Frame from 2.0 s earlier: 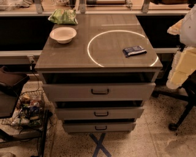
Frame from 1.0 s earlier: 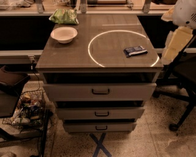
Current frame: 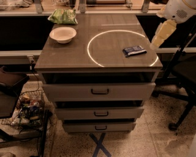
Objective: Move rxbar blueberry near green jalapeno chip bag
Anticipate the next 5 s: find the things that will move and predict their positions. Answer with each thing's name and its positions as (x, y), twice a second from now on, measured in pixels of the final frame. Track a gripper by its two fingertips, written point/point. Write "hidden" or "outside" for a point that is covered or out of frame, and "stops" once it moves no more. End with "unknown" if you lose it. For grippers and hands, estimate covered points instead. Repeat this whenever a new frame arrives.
robot gripper: (153, 48)/(157, 14) (151, 48)/(156, 16) (145, 51)/(150, 22) (139, 55)/(144, 29) (136, 57)/(140, 33) (133, 60)/(136, 38) (132, 62)/(134, 41) (131, 62)/(133, 41) (130, 59)/(132, 42) (130, 56)/(131, 44) (130, 52)/(129, 45)

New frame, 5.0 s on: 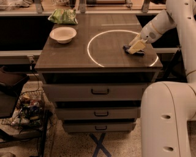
dark blue rxbar blueberry: (134, 50) (130, 42) (125, 30) (114, 23) (107, 17) (106, 16) (105, 12) (101, 10) (96, 11) (91, 17) (89, 18)
robot gripper: (130, 52)/(129, 45) (126, 44)/(126, 36) (120, 31)/(121, 24) (109, 23)/(111, 17) (101, 16)/(103, 12) (99, 15)/(101, 10) (98, 9)/(100, 6) (94, 7)/(96, 3) (89, 7)/(92, 4) (84, 12)/(87, 10) (83, 14)/(85, 11)

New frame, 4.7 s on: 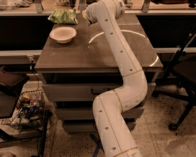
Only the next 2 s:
dark blue rxbar blueberry: (90, 18) (89, 18) (87, 20) (84, 23) (81, 26)
robot gripper: (83, 14)/(85, 11) (82, 14)/(85, 11) (80, 15)/(85, 11) (77, 17)/(85, 11) (74, 19)/(86, 11)

